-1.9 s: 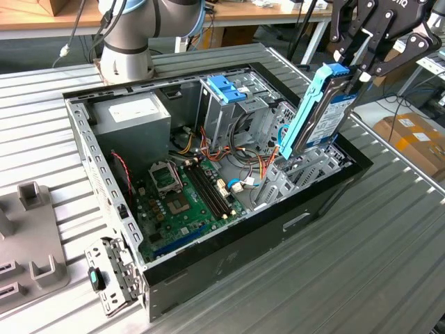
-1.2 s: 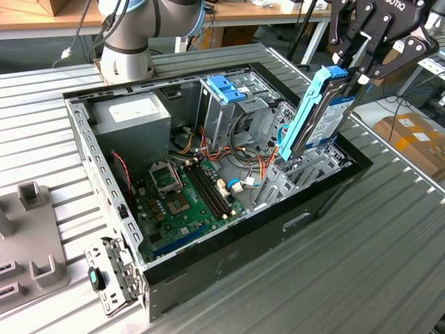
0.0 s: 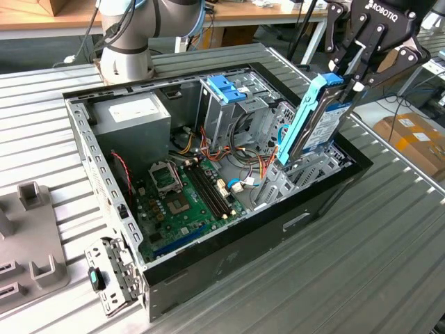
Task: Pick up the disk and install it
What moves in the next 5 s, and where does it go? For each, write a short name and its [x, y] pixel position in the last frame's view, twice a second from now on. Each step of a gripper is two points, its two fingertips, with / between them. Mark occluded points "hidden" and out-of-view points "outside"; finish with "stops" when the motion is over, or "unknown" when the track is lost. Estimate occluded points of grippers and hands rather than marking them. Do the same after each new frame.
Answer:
hard drive in blue caddy: [318, 118] [318, 119] [317, 120] [317, 121] [316, 123] [315, 125] [314, 127] [312, 131] [309, 135] [307, 138] [304, 144]
gripper: [333, 88]/[346, 99] [332, 89]/[344, 100] [332, 90]/[344, 100] [330, 93]/[341, 104] [330, 94]/[341, 105] [329, 96]/[341, 106] [329, 97]/[340, 107] [327, 100]/[338, 110] [324, 105]/[335, 115] [321, 111]/[331, 121] [317, 116]/[328, 126]

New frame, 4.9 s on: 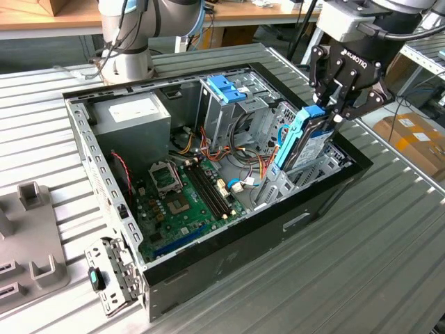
hard drive in blue caddy: [305, 143] [301, 148] [299, 152] [296, 156] [294, 160] [292, 163] [288, 171] [284, 178] stops
gripper: [318, 115]/[328, 126] [314, 123]/[324, 133] [311, 127]/[321, 138] [308, 132]/[318, 142] [305, 136]/[315, 146] [303, 141]/[312, 151] [303, 141]/[312, 151] [302, 140]/[313, 152] stops

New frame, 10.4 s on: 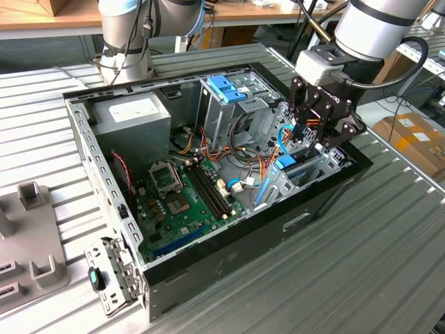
gripper: [297, 137]/[311, 152] [296, 136]/[311, 151] [295, 135]/[309, 150] [293, 133]/[307, 148] [293, 133]/[307, 147] [293, 132]/[307, 147] [294, 132]/[308, 146] [295, 130]/[309, 145] [298, 128]/[311, 143] stops

